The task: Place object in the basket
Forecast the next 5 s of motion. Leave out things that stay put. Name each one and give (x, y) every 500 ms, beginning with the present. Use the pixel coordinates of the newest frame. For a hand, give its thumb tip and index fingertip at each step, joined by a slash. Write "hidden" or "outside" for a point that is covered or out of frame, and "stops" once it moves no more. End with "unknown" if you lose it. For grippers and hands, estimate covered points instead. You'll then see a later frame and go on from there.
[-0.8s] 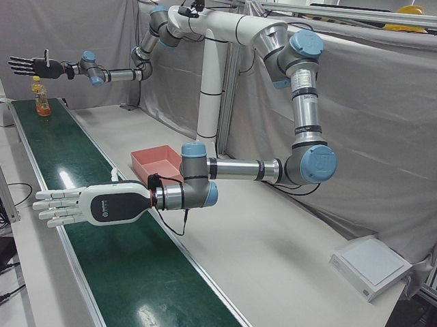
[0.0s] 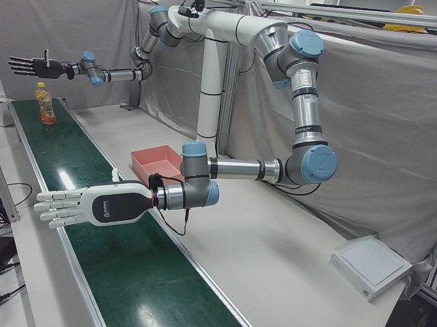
orange drink bottle with yellow cap: (45, 105) (48, 109) (51, 113) (54, 118) (57, 122) (60, 127) (63, 131) (68, 138) (70, 141) (76, 150) (81, 158)
right hand: (115, 169)/(38, 196) (116, 168)/(37, 195) (117, 167)/(37, 194) (115, 166)/(41, 194) (113, 163)/(43, 191) (110, 158)/(40, 182) (105, 155)/(36, 176) (97, 158)/(28, 180) (97, 156)/(27, 178) (99, 154)/(30, 175) (100, 152)/(33, 172)

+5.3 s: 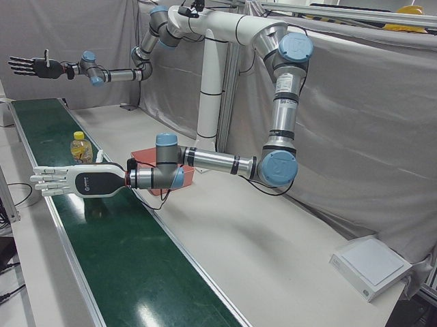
orange drink bottle with yellow cap: (84, 162) (92, 165) (100, 167) (107, 168) (114, 157) (130, 147) (146, 138) (155, 133) (158, 133) (156, 139) (150, 148)
right hand: (101, 151)/(34, 170) (106, 152)/(52, 164) (111, 153)/(70, 159) (115, 152)/(86, 153) (122, 141)/(92, 142) (137, 134)/(111, 134) (152, 126)/(130, 126) (162, 123)/(141, 122) (166, 123)/(145, 122) (169, 123)/(143, 123) (170, 121)/(135, 124)

